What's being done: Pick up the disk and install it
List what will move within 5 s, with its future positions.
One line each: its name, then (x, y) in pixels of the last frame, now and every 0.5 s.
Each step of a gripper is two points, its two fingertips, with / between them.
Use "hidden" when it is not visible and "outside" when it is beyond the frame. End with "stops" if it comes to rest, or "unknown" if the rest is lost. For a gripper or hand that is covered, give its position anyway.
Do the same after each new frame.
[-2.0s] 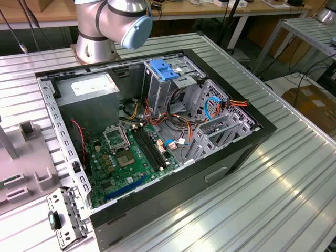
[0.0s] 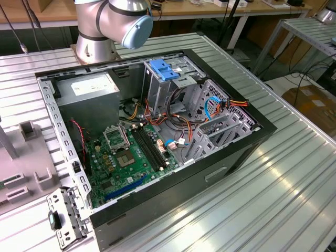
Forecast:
hard disk in blue caddy: hidden hidden hidden hidden (3, 65) (4, 60) (6, 55) (7, 50) (8, 46) (9, 43) (11, 42)

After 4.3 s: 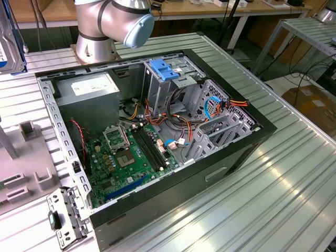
hard disk in blue caddy: (9, 44) (10, 42) (12, 41) (13, 40) (14, 39) (15, 39) (16, 38) (17, 38) (19, 38) stops

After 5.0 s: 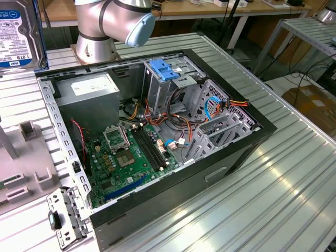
hard disk in blue caddy: (21, 37) (22, 36) (23, 36) (24, 36) (24, 35) (25, 35) (26, 35) (27, 35) (29, 34) (31, 34) (35, 34)
gripper: outside outside outside/(2, 34) outside/(4, 34) (2, 24)/(6, 33) (5, 24)/(9, 33) (8, 23)/(12, 33) (12, 23)/(16, 32) (16, 23)/(20, 32) (20, 22)/(24, 31) (24, 22)/(29, 31)

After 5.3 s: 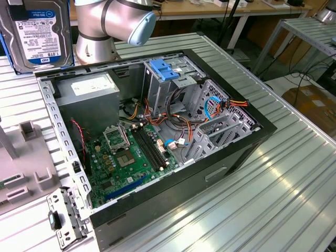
hard disk in blue caddy: (37, 34) (40, 33) (43, 33) (46, 33) (48, 33) (52, 32) (55, 32) (57, 31) (60, 31) (63, 30) (67, 30)
gripper: (27, 22)/(31, 31) (30, 21)/(34, 30) (33, 21)/(38, 30) (36, 21)/(41, 29) (39, 20)/(44, 29) (43, 20)/(48, 29) (46, 20)/(51, 28) (49, 19)/(54, 28) (52, 19)/(57, 28) (55, 19)/(60, 27) (60, 18)/(66, 27)

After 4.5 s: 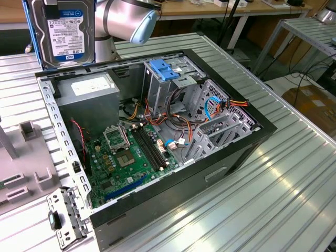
hard disk in blue caddy: (63, 30) (67, 30) (71, 31) (74, 31) (77, 32) (79, 32) (82, 33) (84, 33) (86, 34) stops
gripper: (55, 19)/(60, 27) (60, 18)/(66, 27) (63, 18)/(69, 27) (66, 19)/(72, 27) (69, 19)/(74, 28) (71, 20)/(77, 28) (73, 21)/(79, 29) (77, 21)/(82, 30) (78, 22)/(84, 30) (80, 22)/(85, 31) (81, 23)/(87, 31)

